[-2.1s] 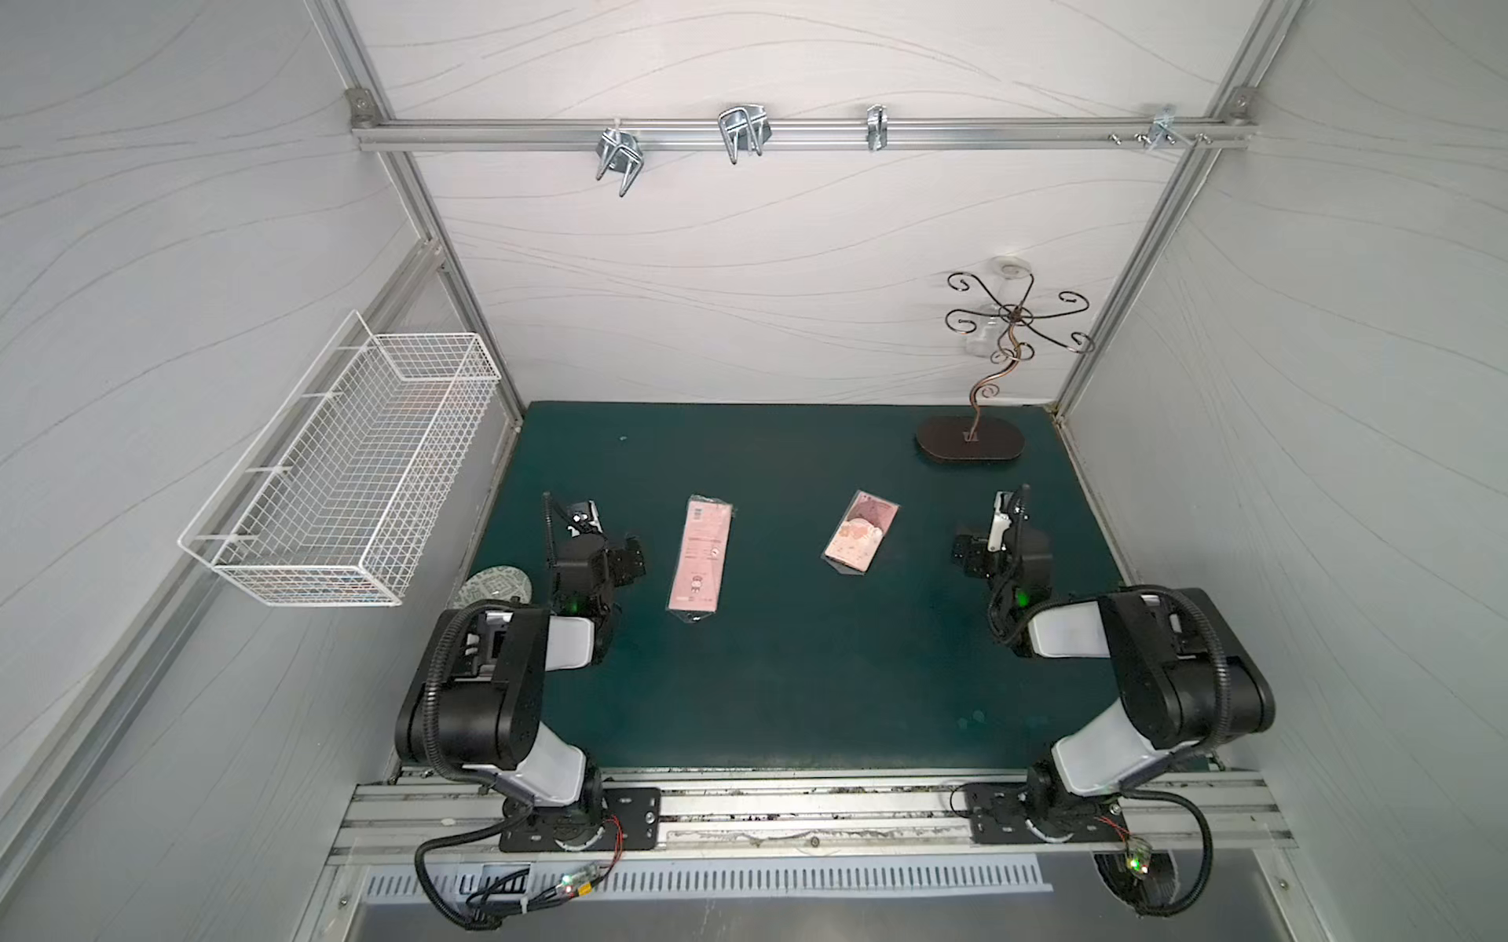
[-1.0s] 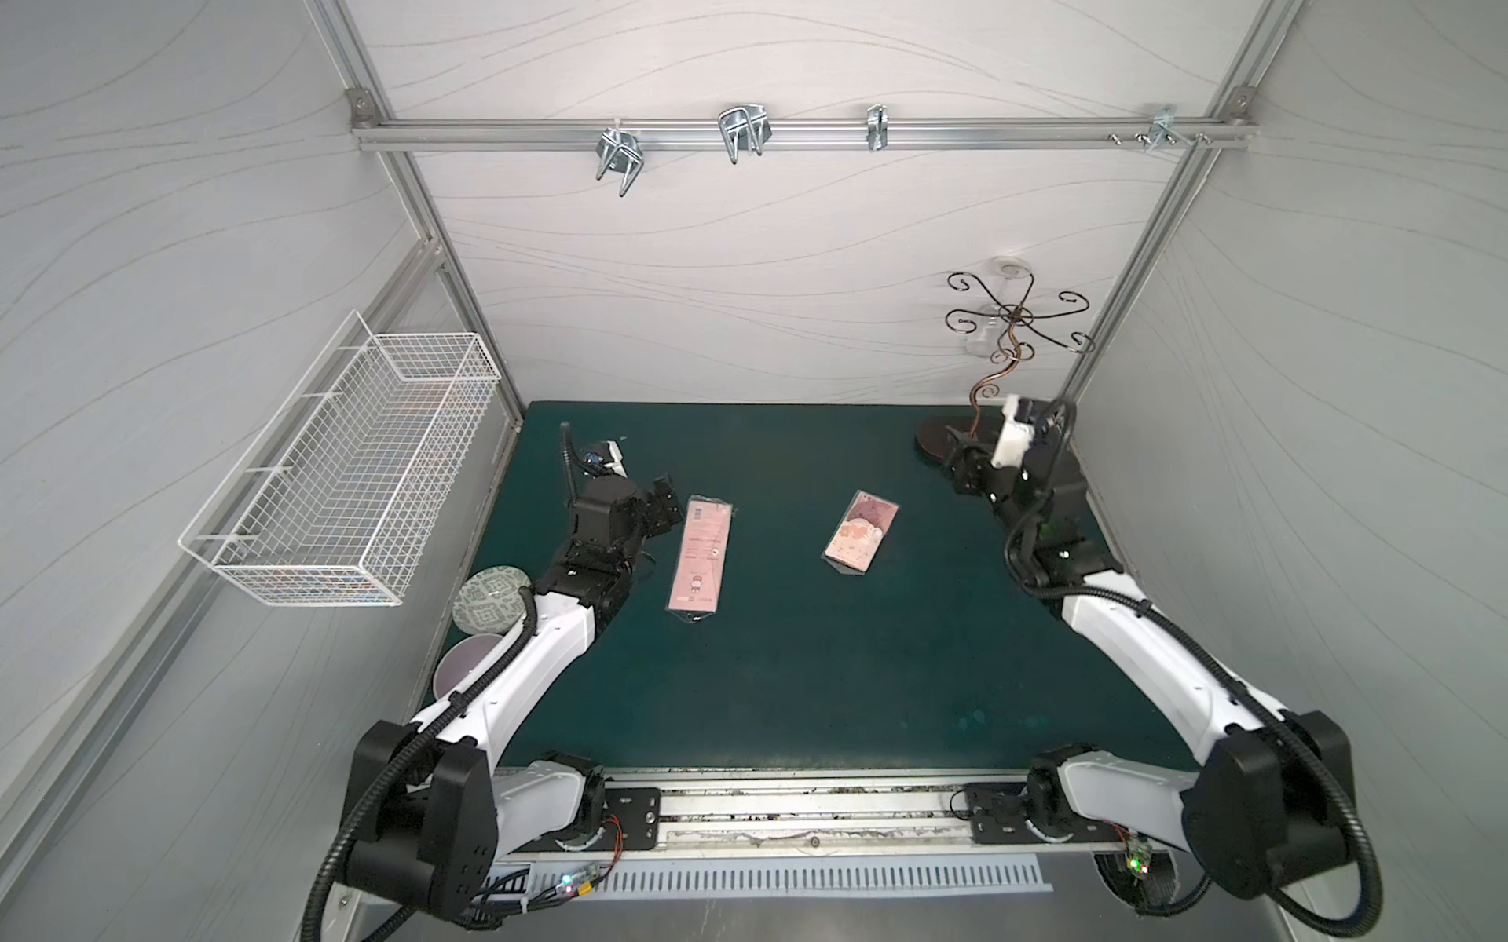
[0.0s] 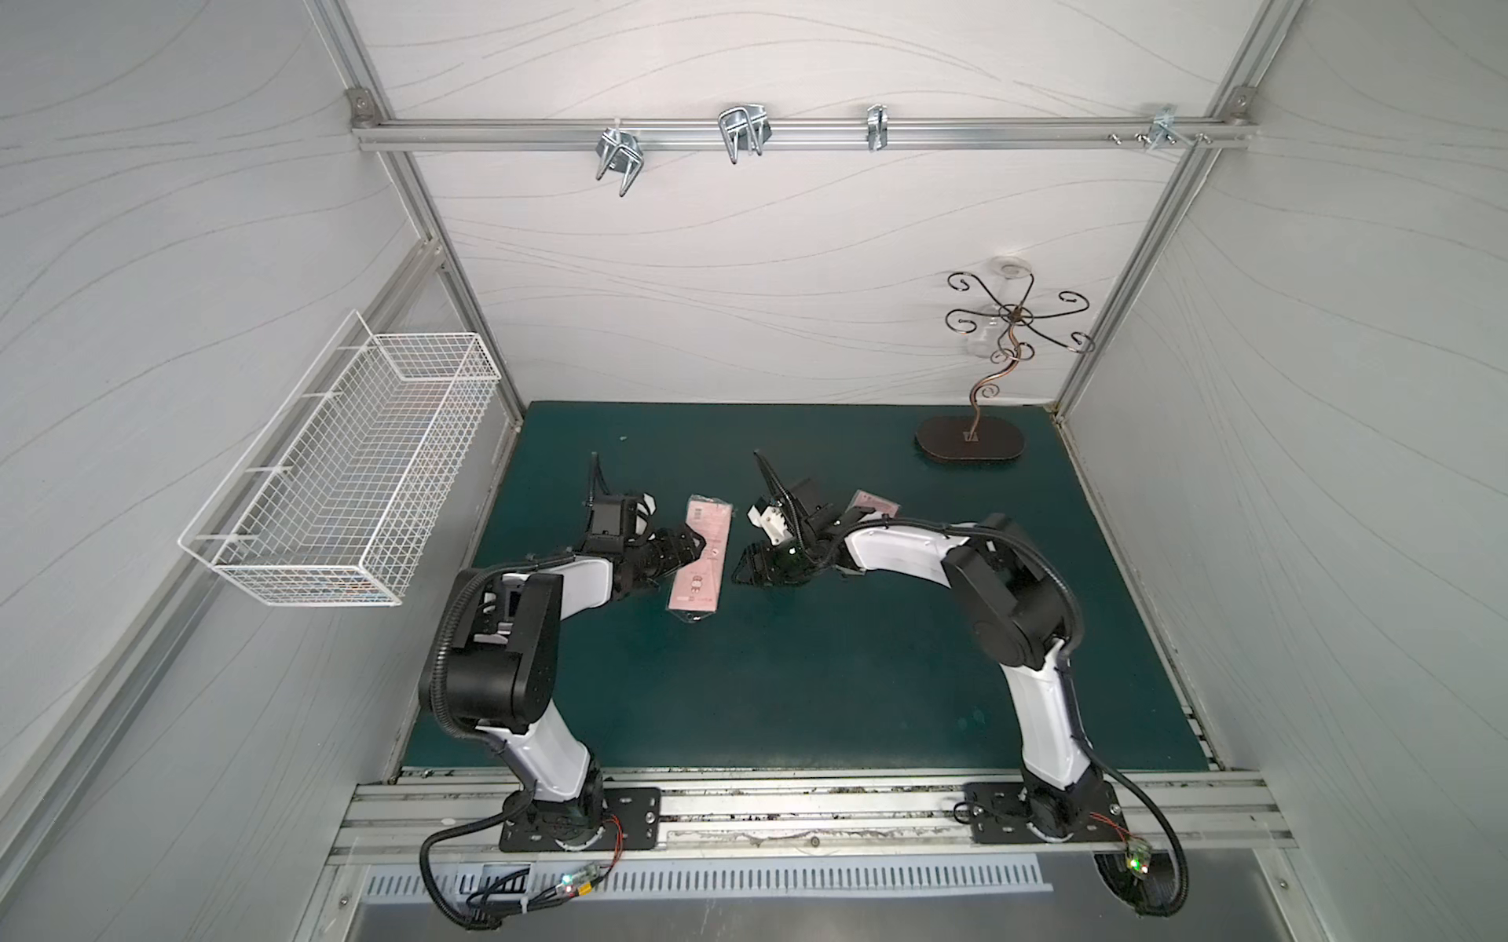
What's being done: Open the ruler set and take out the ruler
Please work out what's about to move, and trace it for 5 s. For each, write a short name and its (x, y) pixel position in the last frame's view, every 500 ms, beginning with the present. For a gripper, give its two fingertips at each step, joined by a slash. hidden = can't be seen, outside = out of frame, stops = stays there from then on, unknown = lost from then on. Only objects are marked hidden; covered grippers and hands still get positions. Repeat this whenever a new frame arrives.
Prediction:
long pink ruler set pouch: (700, 556) (709, 553) (714, 549) (730, 525) stops
left gripper: (702, 551)/(697, 535) (707, 551)/(705, 544) (711, 553)/(709, 548) (726, 535)/(723, 528) (735, 527)/(733, 520) stops
right gripper: (733, 579)/(740, 558) (719, 546)/(723, 539) (723, 544)/(728, 537) (758, 519)/(761, 510) (772, 513)/(774, 503) (765, 524)/(767, 514) (758, 536)/(760, 525) (757, 540)/(760, 528) (768, 542)/(770, 530) (796, 550)/(796, 538) (771, 583)/(776, 571)

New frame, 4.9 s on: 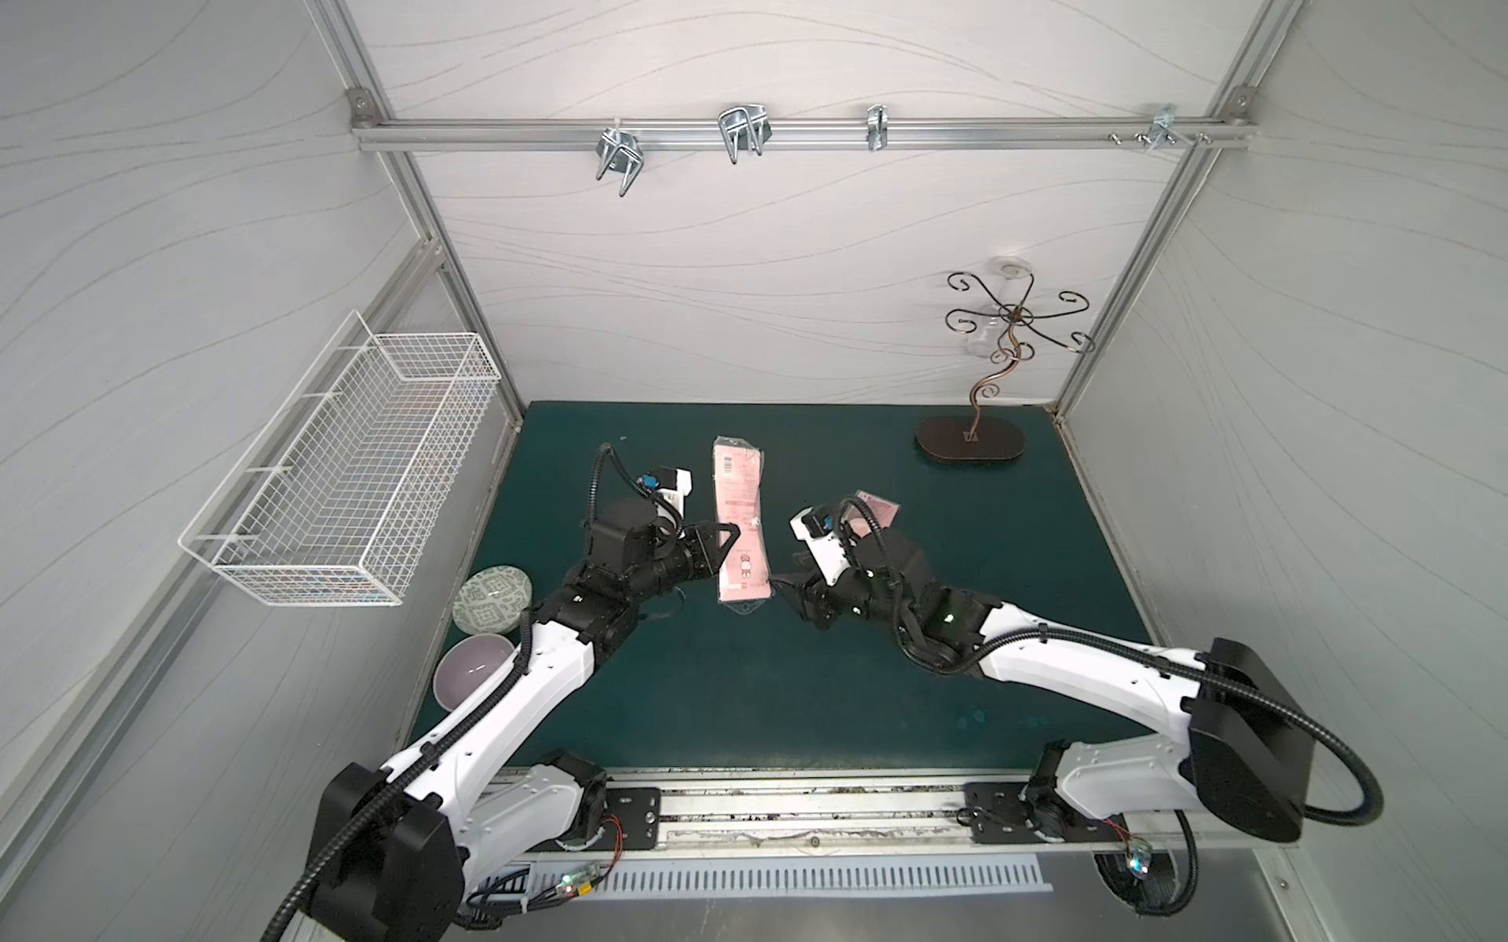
long pink ruler set pouch: (740, 520) (740, 520) (735, 520) (743, 520) (761, 527) (781, 556) (801, 584) (799, 575) (792, 577) (792, 582) (763, 565)
left gripper: (740, 535)/(738, 528) (740, 532)/(738, 525) (738, 532)/(735, 525) (742, 531)/(740, 524) (753, 533)/(751, 526) (765, 543)/(762, 536) (777, 558)/(775, 551) (785, 577)/(782, 570) (780, 579)/(778, 572) (778, 591)/(775, 584) (755, 568)/(754, 561)
right gripper: (775, 586)/(780, 575) (747, 558)/(752, 549) (752, 532)/(754, 523) (764, 524)/(768, 515) (788, 519)/(793, 512) (806, 534)/(810, 527) (813, 558)/(816, 551) (806, 556)/(808, 549) (801, 560)/(803, 553) (796, 563)/(799, 556) (780, 555)/(782, 547)

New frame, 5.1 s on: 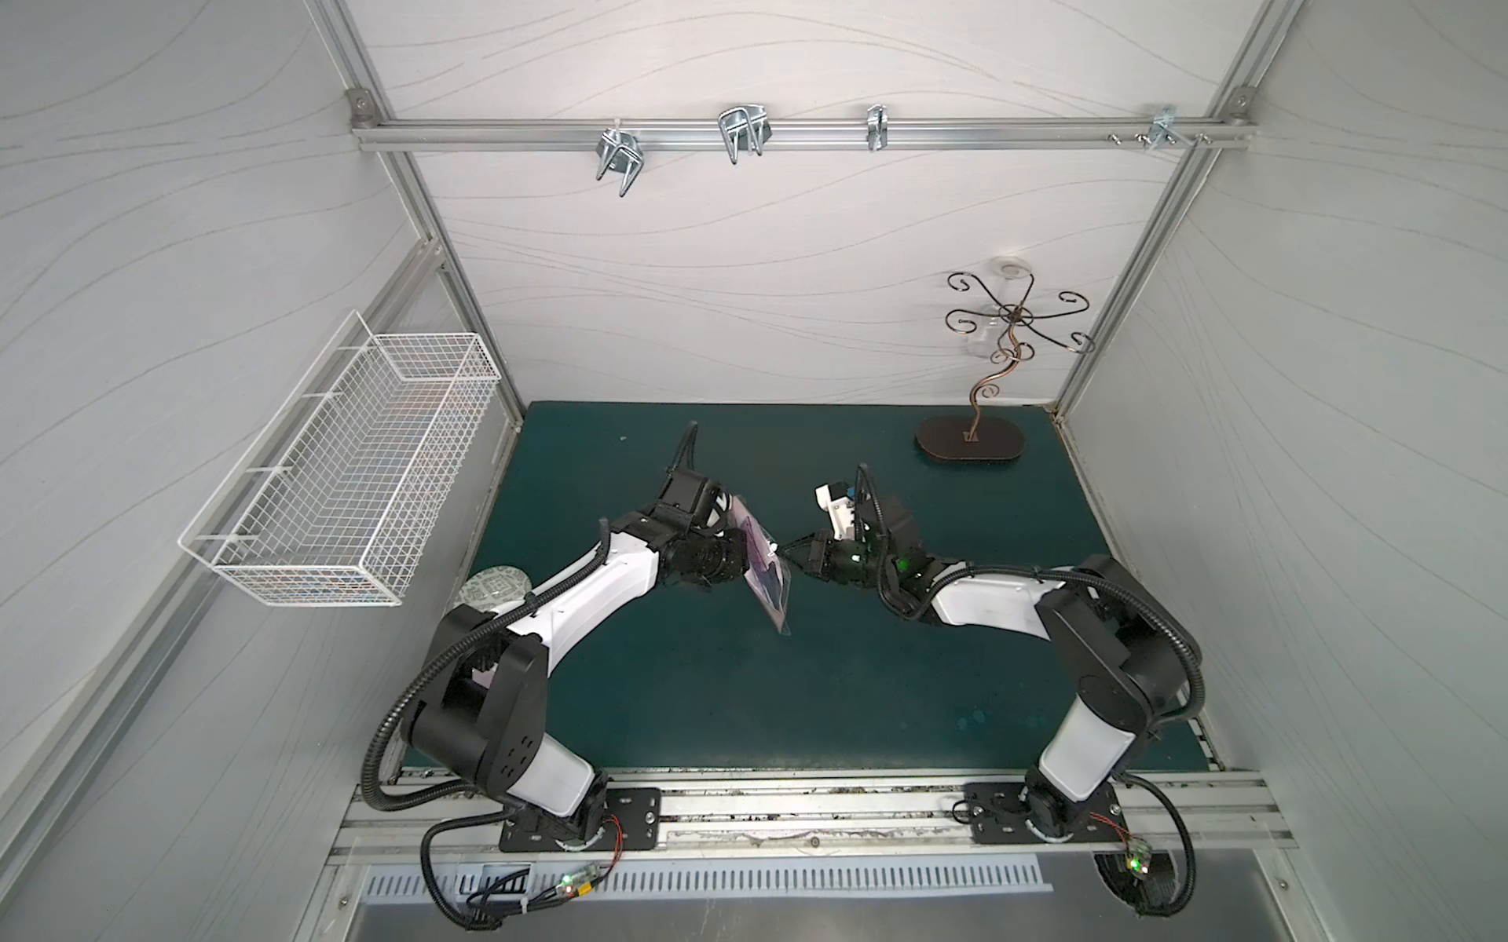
long pink ruler set pouch: (759, 563) (738, 593) (737, 595) (735, 594) (724, 593) (732, 596) (728, 598) (731, 600) (741, 605) stops
left gripper: (752, 565)/(752, 558) (738, 582)/(738, 575) (738, 582)/(738, 575) (740, 582)/(740, 575) (729, 586)/(731, 579) (732, 591)/(735, 584) (731, 600)/(733, 593) (735, 602)/(737, 595) (748, 609)/(748, 602) stops
right gripper: (778, 553)/(780, 546) (770, 560)/(773, 553) (756, 553)/(759, 546) (743, 549)/(746, 542) (751, 575)/(753, 566) (754, 575)/(756, 568) (763, 557)/(765, 550) (756, 562)/(758, 555) (768, 584)/(771, 577) (770, 589)/(773, 582) (764, 598)/(766, 588)

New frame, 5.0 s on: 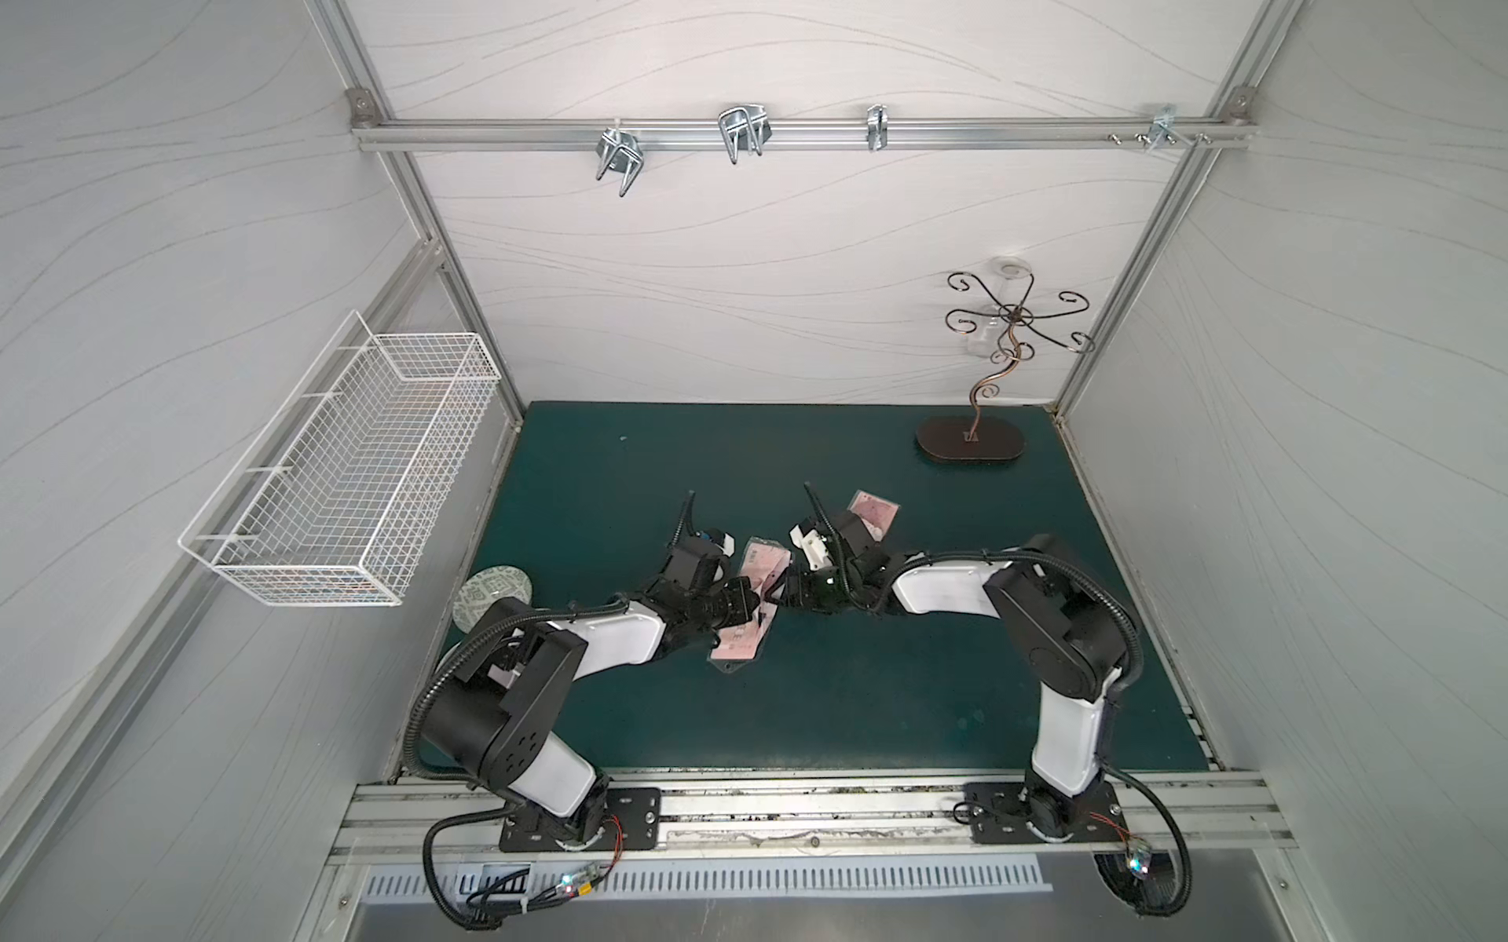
long pink ruler set pouch: (749, 603) (741, 599) (736, 601) (732, 601) (739, 599) (749, 597) (756, 598) (756, 598) (750, 593) (737, 589) (700, 589)
translucent blue ruler: hidden hidden hidden hidden (748, 593) (755, 593) (763, 595) (764, 591) (767, 568) (772, 537) (765, 541)
left gripper: (759, 610)/(759, 603) (751, 606)/(751, 599) (744, 606)/(744, 599) (736, 607)/(736, 600) (739, 601)/(739, 594) (746, 597)/(746, 590) (752, 598)/(752, 591) (751, 598)/(751, 591) (746, 596)/(746, 588) (733, 593)/(733, 586) (701, 593)/(701, 586)
right gripper: (763, 598)/(766, 589) (754, 596)/(756, 587) (770, 600)/(772, 590) (780, 590)/(782, 582) (769, 567)/(771, 559) (757, 565)/(760, 555) (754, 564)/(758, 554) (756, 559)/(759, 552) (771, 531)/(773, 524) (774, 507)/(776, 499) (762, 508)/(764, 501)

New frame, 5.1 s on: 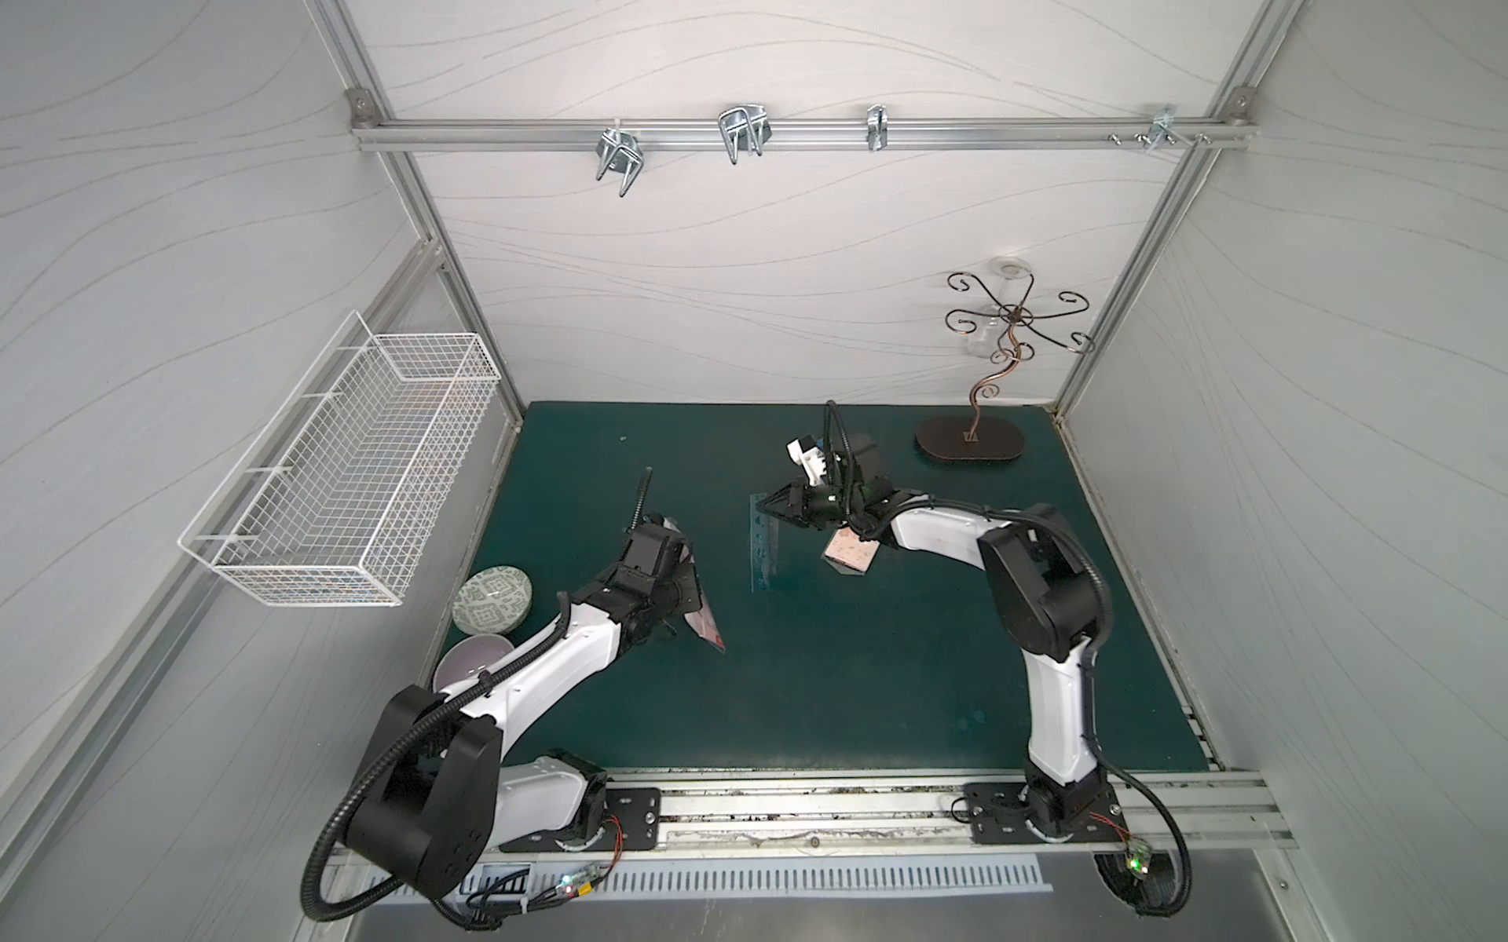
translucent blue ruler: (763, 542) (752, 550) (745, 551) (738, 553) (734, 552) (728, 552) (721, 553) (721, 553) hidden hidden hidden
right gripper: (759, 509)/(761, 502) (747, 522)/(749, 515) (743, 531)/(745, 524) (739, 541)/(741, 534) (734, 553)/(739, 542) (738, 563)/(744, 549) (750, 560)/(755, 548) (721, 557)/(724, 547) (722, 576)/(725, 565) stops

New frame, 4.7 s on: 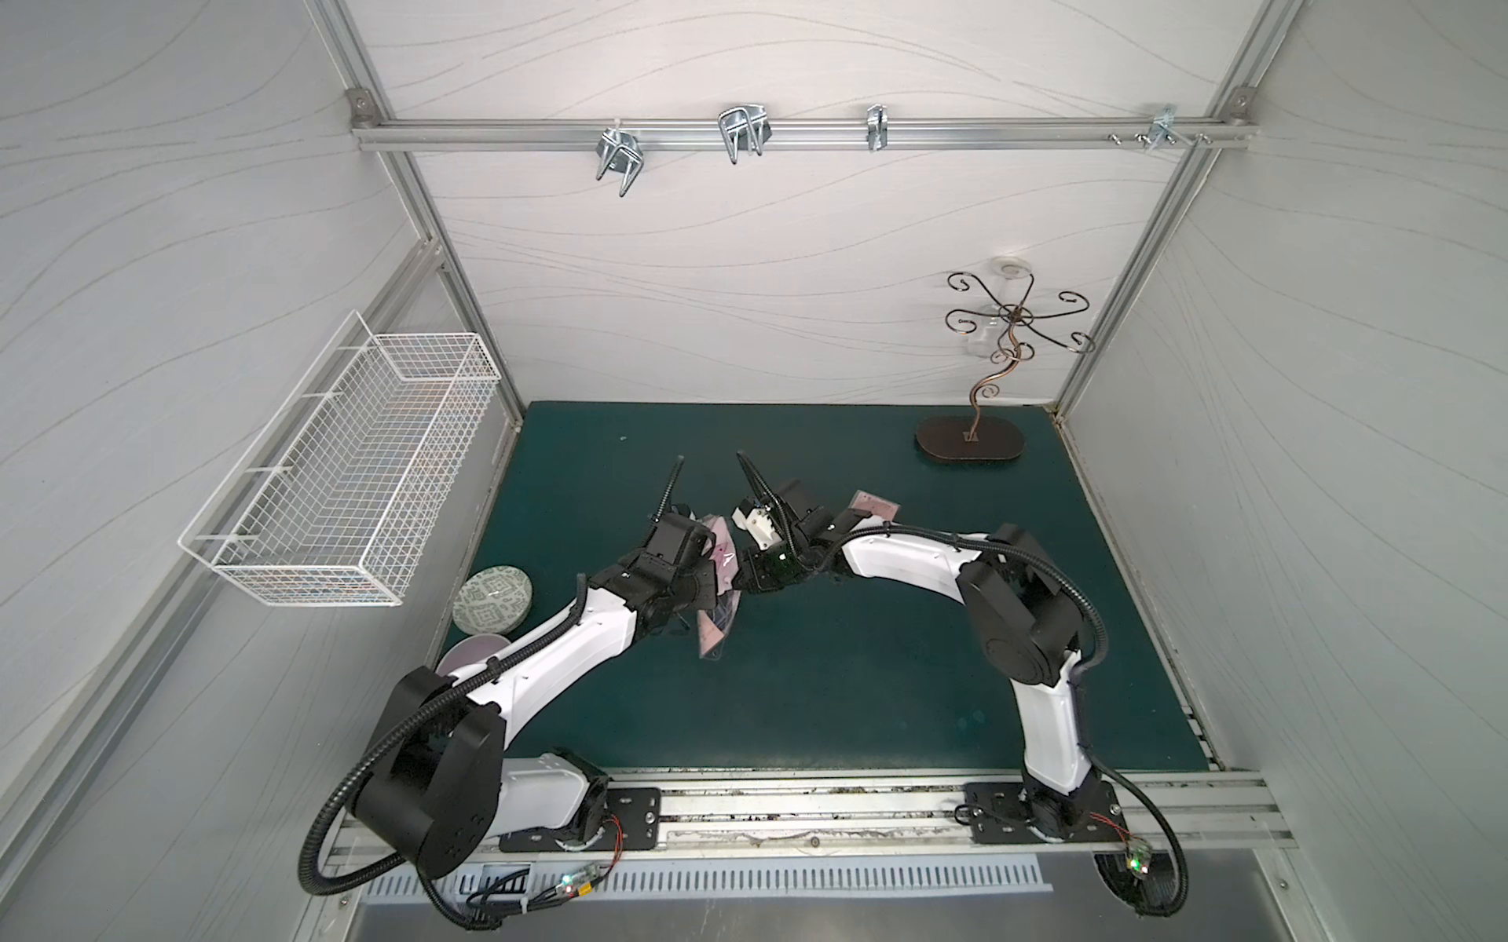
long pink ruler set pouch: (716, 586) (719, 584) (726, 586) (728, 586) (728, 589) (728, 587) (728, 582) (713, 586) (689, 587) stops
translucent triangle ruler: (723, 575) (726, 575) (730, 577) (733, 577) (730, 579) (730, 579) (730, 571) (748, 528) (784, 529) (788, 557) (785, 560)
left gripper: (712, 591)/(712, 584) (714, 591)/(714, 584) (721, 591)/(721, 584) (723, 591)/(723, 584) (726, 591)/(726, 584) (719, 591)/(719, 584) (719, 589)/(719, 582) (712, 591)/(712, 584) (689, 590)/(689, 583) stops
right gripper: (733, 584)/(735, 572) (726, 575)/(730, 563) (726, 568)/(730, 556) (723, 563)/(728, 551) (723, 558)/(728, 549) (726, 554)/(728, 547) (728, 542)/(730, 535) (754, 500)/(757, 493) (788, 502)/(791, 495) (791, 534)/(794, 526) (787, 539)/(792, 530)

